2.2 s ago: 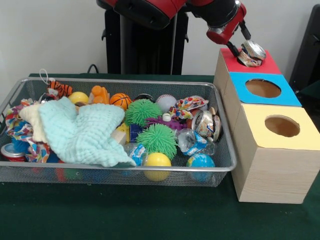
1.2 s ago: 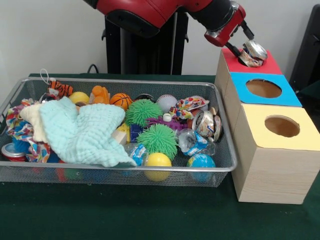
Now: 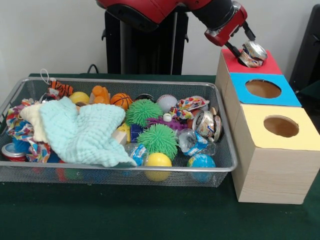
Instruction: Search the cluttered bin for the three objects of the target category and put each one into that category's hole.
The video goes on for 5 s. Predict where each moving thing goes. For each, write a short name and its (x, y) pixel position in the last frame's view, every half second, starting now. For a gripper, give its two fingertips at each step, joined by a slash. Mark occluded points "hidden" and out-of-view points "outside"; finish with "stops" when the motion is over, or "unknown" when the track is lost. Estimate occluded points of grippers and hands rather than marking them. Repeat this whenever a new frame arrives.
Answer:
crushed silver can: (253, 55) (253, 55) (253, 55) (253, 55) (253, 55) (253, 55) (251, 54) (248, 54) stops
gripper: (250, 43)/(240, 55) (250, 44)/(240, 55) (250, 44)/(240, 55) (251, 44)/(240, 55) (251, 44)/(240, 55) (250, 44)/(240, 55) (250, 43)/(239, 54) (243, 42)/(232, 54) (218, 46)/(206, 58) (211, 50)/(199, 63) (228, 47)/(216, 60)

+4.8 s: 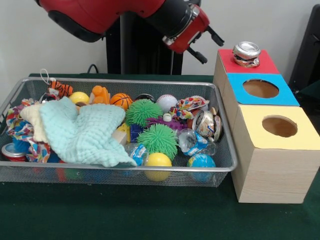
gripper: (219, 48)/(207, 61) (240, 44)/(229, 58) (253, 44)/(242, 58) (260, 49)/(249, 62) (258, 54)/(248, 67) (257, 54)/(248, 66) (251, 48)/(241, 60) (234, 48)/(223, 59) (217, 54)/(205, 64) (217, 52)/(206, 62) (227, 45)/(216, 55)

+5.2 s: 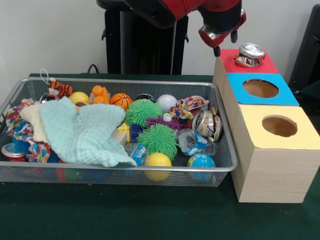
gripper: (231, 44)/(220, 55) (243, 47)/(232, 58) (244, 46)/(233, 58) (248, 44)/(238, 56) (248, 44)/(238, 56) (249, 45)/(239, 57) (249, 46)/(239, 58) (250, 49)/(239, 58) stops

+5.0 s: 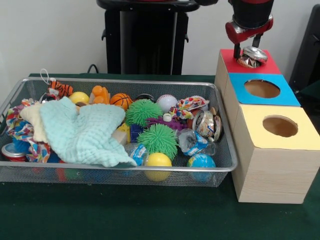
crushed silver can: (253, 57) (253, 57) (257, 56) (267, 51) (243, 43) (247, 47) stops
wooden sorting box with three holes: (266, 126) (266, 126) (268, 126) (273, 124) (266, 126) stops
gripper: (250, 51)/(238, 57) (251, 51)/(238, 57) (251, 49)/(239, 57) (271, 38)/(270, 40) outside outside outside outside outside outside (297, 82)/(297, 82)

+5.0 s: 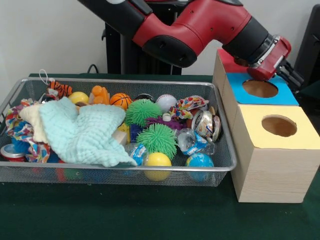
crushed silver can: (247, 47) (247, 47) (247, 47) (247, 47) (247, 47) (229, 46) (234, 47) stops
gripper: (297, 82)/(297, 82) (294, 66)/(294, 66) (294, 45)/(294, 45) (296, 43)/(296, 43) (282, 43)/(282, 43) (240, 38)/(240, 38) (218, 33)/(218, 33) (215, 34)/(215, 34) (217, 47)/(217, 47) (215, 52)/(215, 52) (204, 53)/(204, 53)

